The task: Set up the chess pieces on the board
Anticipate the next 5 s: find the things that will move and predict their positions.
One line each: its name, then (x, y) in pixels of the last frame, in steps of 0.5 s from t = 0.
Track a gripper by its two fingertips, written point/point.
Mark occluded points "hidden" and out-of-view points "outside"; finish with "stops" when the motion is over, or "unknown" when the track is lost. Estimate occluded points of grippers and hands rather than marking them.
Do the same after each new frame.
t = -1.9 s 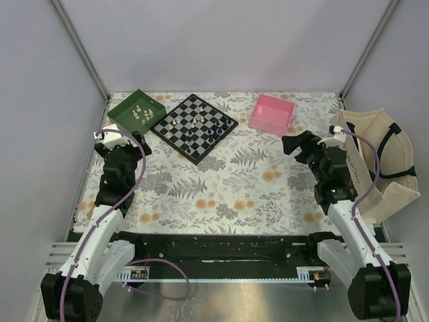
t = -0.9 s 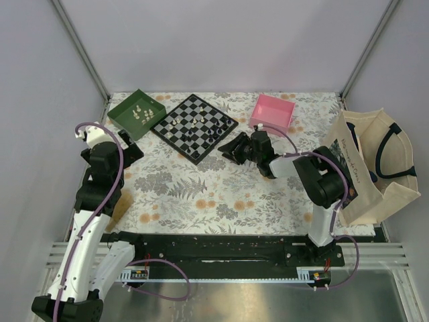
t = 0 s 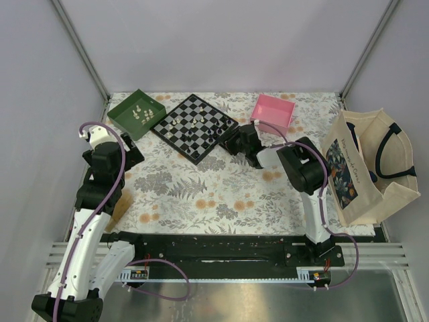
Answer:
black and white chessboard: (194, 129) (194, 129) (194, 129) (194, 129) (194, 129) (194, 128) (195, 129) (199, 131) (209, 140) (220, 153) (228, 160)
black chess piece: (189, 139) (189, 139) (189, 139) (189, 139) (189, 139) (189, 138) (190, 139) (193, 142) (202, 151) (215, 165) (224, 172)
black chess pawn: (190, 133) (190, 133) (190, 133) (190, 133) (190, 133) (189, 132) (190, 133) (194, 135) (204, 144) (216, 158) (225, 164)
robot's left gripper: (110, 160)/(134, 148) (110, 160)/(134, 148) (109, 159)/(134, 148) (108, 158)/(133, 147) (108, 159)/(133, 147) (107, 159)/(133, 148) (107, 159)/(133, 148) (107, 159)/(133, 148) (114, 159)/(138, 148) (128, 157)/(151, 148) (158, 148)/(178, 144)
robot's right gripper: (217, 139)/(220, 143) (216, 141)/(219, 146) (216, 140)/(218, 143) (216, 139)/(218, 142) (215, 140)/(217, 144) (216, 142)/(216, 143) (216, 142)/(216, 143) (221, 146)/(221, 147) (229, 156)/(230, 157) (244, 171)/(245, 171) (255, 177)/(257, 179)

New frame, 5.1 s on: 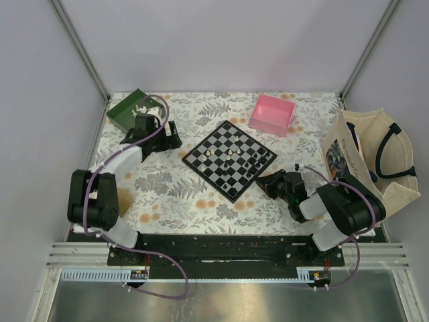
black chess piece: (225, 173) (225, 173) (228, 174) (230, 176) (236, 179) stops
black chess pawn: (226, 165) (226, 165) (227, 166) (229, 168) (233, 170) stops
robot's left gripper: (161, 146)/(181, 142) (177, 140)/(194, 137) (187, 148)/(202, 145) (193, 157)/(208, 155) (193, 169)/(208, 167) (188, 176)/(206, 174) (153, 109)/(174, 104) (139, 117)/(159, 114) (134, 119)/(154, 116) (137, 125)/(156, 122) (140, 128)/(159, 125)
robot's right gripper: (256, 178)/(258, 181) (261, 181)/(263, 183) (265, 178)/(266, 179) (265, 175)/(266, 177) (266, 174)/(269, 176) (270, 174)/(273, 176) (273, 156)/(278, 159) stops

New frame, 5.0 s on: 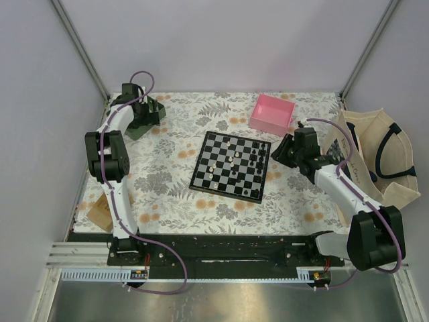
green tray of white pieces: (136, 113) (141, 121) (143, 124) (148, 127) (153, 131) (159, 135) (161, 136) stops
robot's left gripper: (140, 128)/(159, 125) (144, 138)/(163, 135) (147, 138)/(165, 134) (159, 140)/(177, 137) (168, 144)/(186, 143) (177, 146)/(195, 145) (182, 151)/(199, 150) (177, 146)/(196, 146) (161, 124)/(183, 124) (145, 137)/(169, 137) (141, 142)/(166, 142)
robot's right gripper: (272, 155)/(278, 157) (271, 155)/(277, 158) (271, 155)/(277, 158) (271, 155)/(277, 158) (271, 156)/(277, 158) (271, 155)/(277, 158) (268, 156)/(275, 159) (262, 148)/(272, 152) (244, 138)/(264, 140) (237, 153)/(250, 154) (236, 171)/(244, 169)

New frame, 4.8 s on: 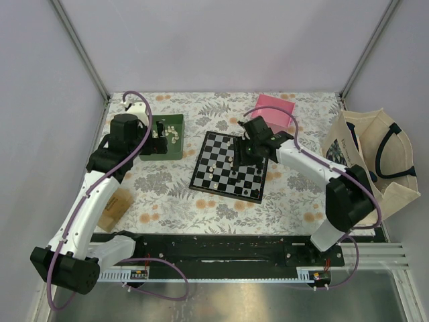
black chess piece: (239, 180) (239, 180) (239, 180) (239, 180) (239, 180) (244, 180) (250, 180) (256, 181) (256, 182) stops
robot's right gripper: (234, 165)/(243, 164) (237, 176)/(245, 175) (236, 176)/(243, 174) (235, 179)/(242, 177) (237, 179)/(240, 178) (238, 178)/(239, 178) (244, 170)/(245, 170) (255, 179)/(256, 179) (258, 180)/(259, 180) (257, 182)/(258, 182) (257, 184)/(258, 184)

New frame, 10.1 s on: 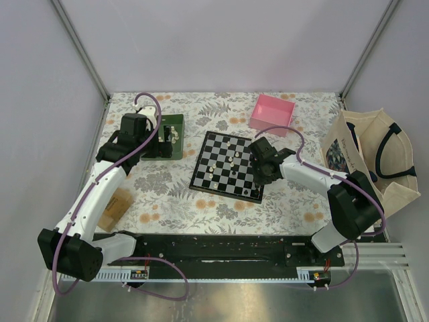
black chess pawn: (234, 172) (234, 172) (234, 172) (234, 172) (234, 172) (234, 172) (234, 172) (234, 172) (234, 172) (235, 172) (244, 172)
robot's right gripper: (257, 183)/(259, 183) (257, 182)/(258, 182) (256, 183)/(259, 183) (254, 176)/(264, 176) (236, 169)/(244, 168) (230, 170)/(237, 169) (232, 170)/(236, 169) (233, 169)/(236, 168) (233, 170)/(236, 170) (234, 171)/(236, 171) (243, 172)/(244, 172)

